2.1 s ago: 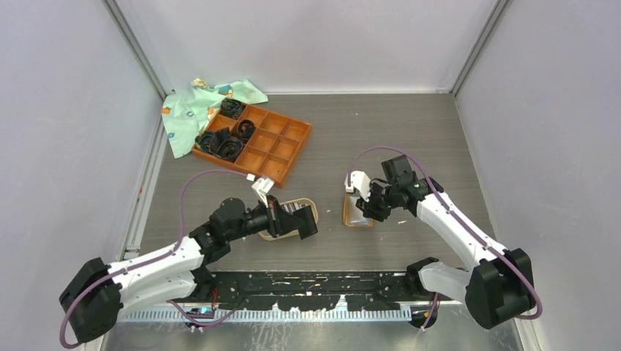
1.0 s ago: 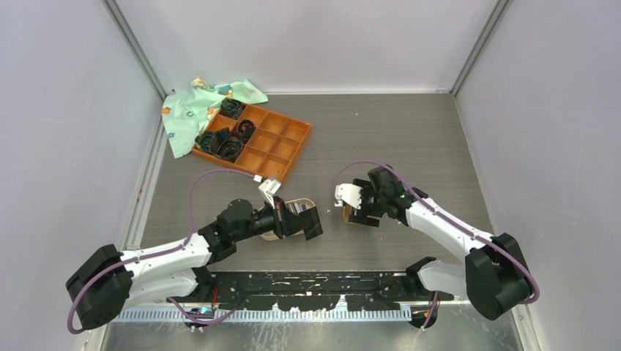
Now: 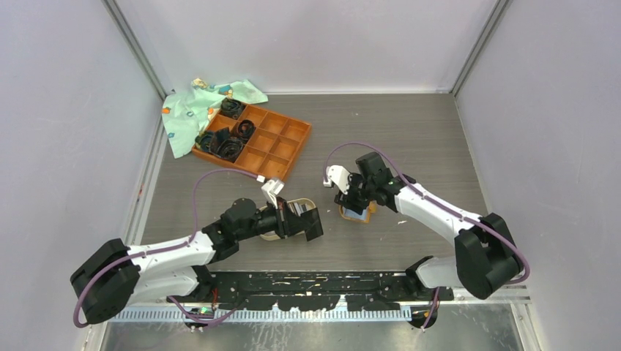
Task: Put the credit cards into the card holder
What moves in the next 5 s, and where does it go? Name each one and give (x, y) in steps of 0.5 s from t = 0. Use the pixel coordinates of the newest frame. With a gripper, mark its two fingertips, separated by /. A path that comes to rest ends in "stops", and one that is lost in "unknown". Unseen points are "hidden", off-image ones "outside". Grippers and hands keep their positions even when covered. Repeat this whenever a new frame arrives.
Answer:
black credit card: (312, 224) (320, 218) (335, 209) (337, 197) (333, 201) (331, 207) (331, 210) (332, 201) (335, 198) (339, 196) (343, 199)
robot's left gripper: (310, 223)/(311, 224) (317, 219)/(318, 219) (336, 208)/(336, 208) (336, 197)/(337, 197) (331, 201)/(332, 201) (331, 205)/(332, 205) (329, 210)/(330, 210) (331, 199)/(332, 199) (336, 198)/(337, 198) (340, 196)/(340, 196) (343, 200)/(343, 200)
robot's right gripper: (345, 207)/(349, 192) (336, 199)/(338, 193) (339, 193)/(341, 191) (343, 189)/(346, 186) (342, 186)/(347, 182) (337, 194)/(340, 190) (334, 197)/(338, 192) (351, 191)/(355, 184) (365, 215)/(364, 199) (367, 215)/(365, 199) (366, 208)/(366, 195)

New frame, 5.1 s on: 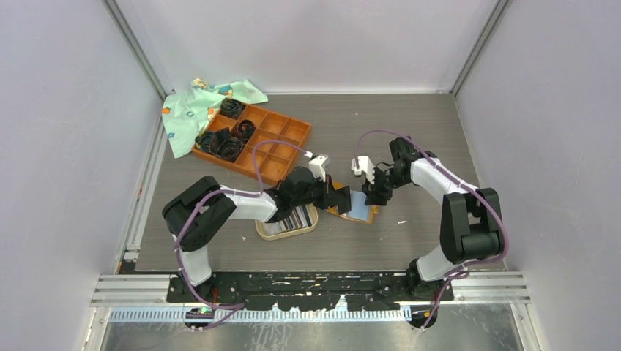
robot's right gripper: (365, 203)/(365, 193) (353, 190)/(353, 189) (339, 191)/(339, 190) (342, 187)/(343, 186) (366, 195)/(369, 189) (375, 221)/(376, 202) (375, 202)/(376, 198) (372, 200)/(376, 188) (371, 204)/(373, 196) stops

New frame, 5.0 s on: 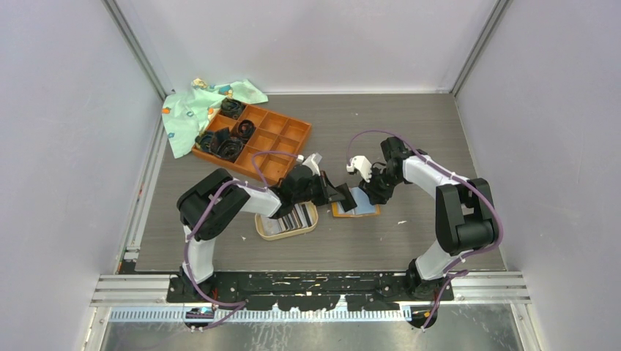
black credit card: (346, 197) (347, 197) (348, 199) (349, 201) (351, 203) (352, 204) (353, 205) (355, 205) (356, 205) (357, 205) hidden
robot's left gripper: (344, 198)/(344, 198) (344, 198)/(345, 198) (345, 200)/(345, 200) (346, 201)/(347, 201) (349, 204)/(349, 203) (349, 205)/(349, 204) (349, 205)/(350, 205) (351, 206)/(352, 206) stops
robot's right gripper: (372, 203)/(374, 196) (372, 203)/(374, 197) (372, 203)/(374, 197) (372, 203)/(374, 197) (372, 203)/(374, 197) (372, 203)/(374, 197) (372, 203)/(374, 197) (372, 203)/(374, 197) (368, 206)/(371, 195) (356, 212)/(356, 210) (344, 213)/(344, 212)

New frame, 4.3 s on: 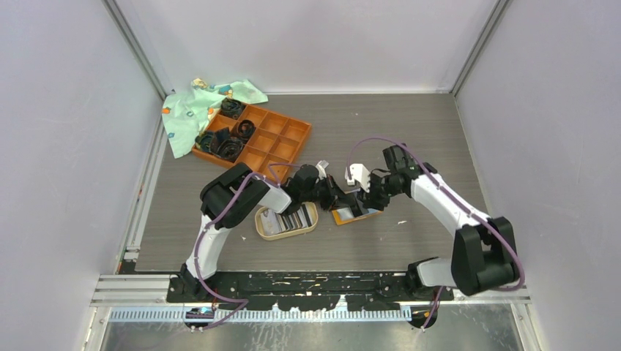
robot's left gripper: (354, 205)/(355, 204) (354, 205)/(355, 204) (354, 205)/(355, 204) (353, 206)/(356, 204) (353, 206)/(356, 203) (352, 205)/(355, 203) (347, 211)/(350, 210) (344, 214)/(345, 214) (343, 211)/(344, 211) (347, 202)/(348, 202) (341, 200)/(344, 200)
robot's right gripper: (363, 207)/(364, 197) (345, 216)/(345, 214) (348, 211)/(347, 210) (356, 212)/(356, 210) (362, 208)/(362, 207) (366, 205)/(366, 201) (364, 194)/(365, 190) (365, 195)/(367, 193) (367, 199)/(369, 196) (367, 200)/(369, 198) (368, 190)/(372, 185)

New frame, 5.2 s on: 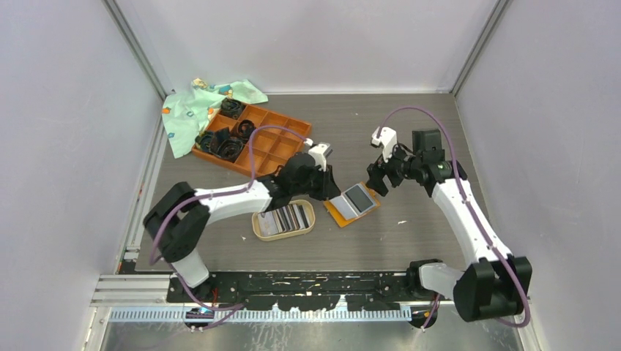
robot's left gripper: (336, 191)/(340, 192) (311, 179)/(322, 183) (308, 173)/(328, 187) (321, 192)/(331, 197) (339, 199)/(344, 201) (340, 201)/(343, 203) stops
robot's right gripper: (367, 184)/(381, 165) (355, 182)/(370, 171) (359, 190)/(371, 184) (360, 192)/(369, 188) (363, 197)/(370, 195) (363, 200)/(369, 198) (363, 200)/(370, 198) (361, 200)/(367, 199) (359, 199)/(363, 199) (355, 196)/(359, 197) (353, 197)/(356, 198)

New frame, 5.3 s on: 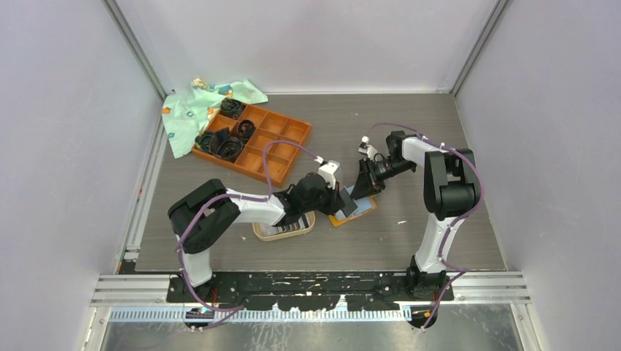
robot's left gripper: (344, 204)/(345, 204) (345, 203)/(345, 203) (344, 203)/(345, 203) (341, 204)/(343, 204) (340, 204)/(341, 204) (340, 204)/(341, 204) (341, 203)/(342, 204) (341, 203)/(342, 204) (335, 209)/(336, 209) (332, 209)/(333, 209) (304, 205)/(310, 207)
robot's right gripper: (351, 197)/(353, 198) (349, 196)/(352, 198) (348, 199)/(351, 201) (353, 199)/(354, 199) (357, 195)/(359, 195) (354, 196)/(357, 196) (345, 204)/(349, 204) (340, 206)/(345, 206) (342, 203)/(346, 204) (346, 203)/(348, 203) (350, 201)/(352, 200)

